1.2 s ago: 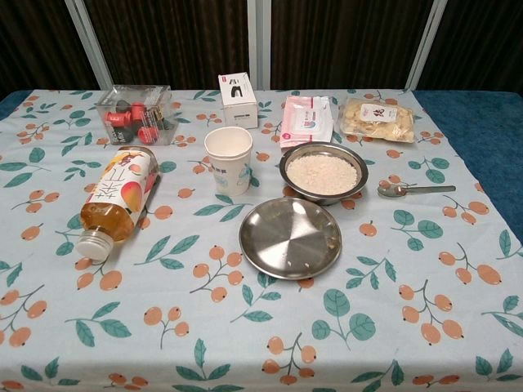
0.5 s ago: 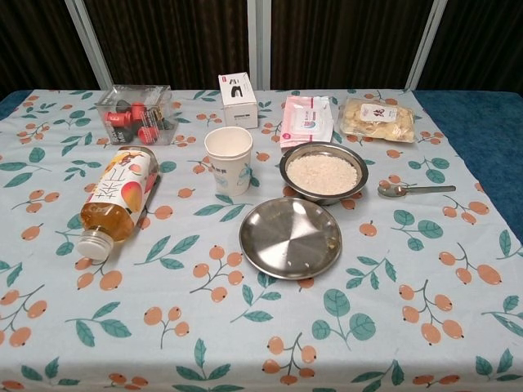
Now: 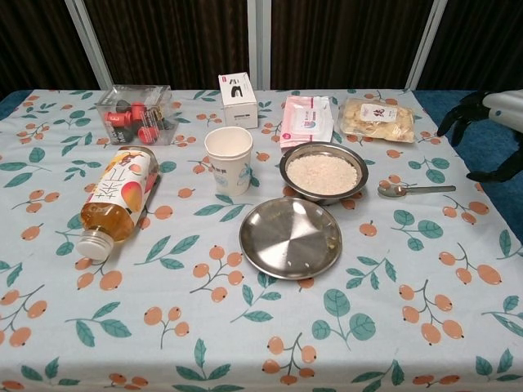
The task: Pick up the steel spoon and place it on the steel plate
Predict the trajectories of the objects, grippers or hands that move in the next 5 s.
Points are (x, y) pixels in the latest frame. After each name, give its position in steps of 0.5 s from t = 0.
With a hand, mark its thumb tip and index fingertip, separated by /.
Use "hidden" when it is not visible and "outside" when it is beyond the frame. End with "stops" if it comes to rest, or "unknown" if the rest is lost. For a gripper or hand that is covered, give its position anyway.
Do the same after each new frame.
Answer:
steel spoon: (413, 190) (413, 190) (413, 190) (413, 190) (412, 190) (419, 179) (395, 162) (358, 157) (345, 164) (343, 163) (355, 155)
right robot hand: (467, 176)/(454, 145) (437, 194)/(435, 176) (426, 195)/(429, 184) (426, 196)/(431, 187) (426, 194)/(433, 188) (438, 182)/(445, 175) (415, 161)/(422, 152) (379, 150)/(379, 143) (363, 156)/(357, 152) (360, 157)/(359, 152) (374, 153)/(382, 144)

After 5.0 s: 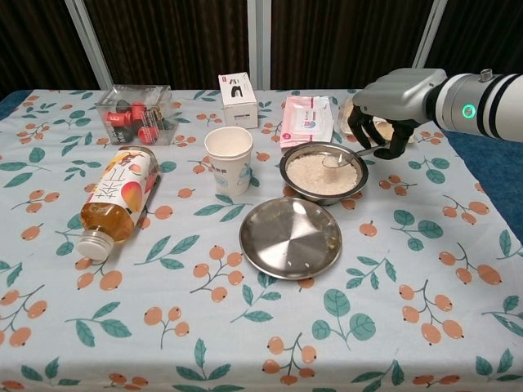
steel spoon: (355, 155) (334, 125) (266, 115) (245, 119) (232, 112) (226, 113) (231, 109) (259, 125) (291, 188) (293, 234) (288, 247)
right robot hand: (374, 153)/(382, 144) (355, 124)/(363, 117) (289, 109)/(297, 100) (264, 105)/(257, 101) (243, 95)/(234, 91) (234, 97)/(222, 93) (243, 96)/(231, 93) (277, 116)/(273, 110) (309, 187)/(316, 173) (315, 215)/(315, 198) (319, 200)/(308, 178)

